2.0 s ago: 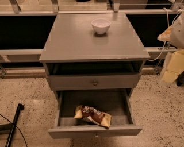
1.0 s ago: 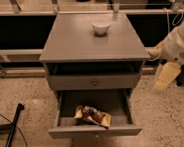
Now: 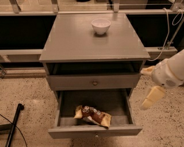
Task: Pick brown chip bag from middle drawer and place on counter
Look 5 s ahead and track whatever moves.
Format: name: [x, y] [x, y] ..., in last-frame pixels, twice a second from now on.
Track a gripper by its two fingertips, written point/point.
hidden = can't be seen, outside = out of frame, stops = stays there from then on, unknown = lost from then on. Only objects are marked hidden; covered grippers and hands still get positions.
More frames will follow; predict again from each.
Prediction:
robot gripper with yellow fingers: [143, 109]/[141, 72] [129, 118]/[128, 84] [122, 125]/[124, 91] [117, 126]/[121, 92] [113, 129]/[116, 96] [108, 132]/[111, 99] [104, 136]/[107, 104] [103, 136]/[106, 105] [100, 135]/[106, 104] [97, 132]/[104, 102] [95, 126]/[101, 100]

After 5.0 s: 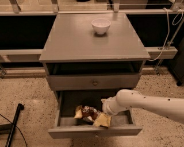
brown chip bag: [93, 116] [93, 116] [92, 116] [92, 117] [93, 118] [92, 118] [87, 117] [95, 112] [107, 96] [124, 78] [131, 61]
robot gripper with yellow fingers: [95, 126]/[101, 100] [91, 125]/[97, 100] [90, 121]/[94, 104] [89, 114]/[91, 108] [90, 113]/[91, 111] [90, 112]/[91, 110] [91, 110]/[91, 108] [99, 102]/[99, 99] [111, 85]/[111, 81] [129, 67]/[128, 64] [136, 51]/[135, 48]

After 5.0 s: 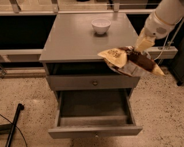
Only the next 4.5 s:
brown chip bag: [131, 61] [128, 55] [126, 49] [124, 42] [123, 30] [121, 24] [117, 28] [116, 30] [114, 33] [112, 36]
robot gripper with yellow fingers: [136, 51]/[135, 48] [135, 45]/[134, 42] [133, 38]/[132, 35] [132, 30]/[130, 26] [129, 17]/[128, 15] [126, 11]/[125, 9] [123, 18]/[122, 15] [123, 21]/[122, 16] [125, 28]/[125, 16] [126, 33]/[126, 16]

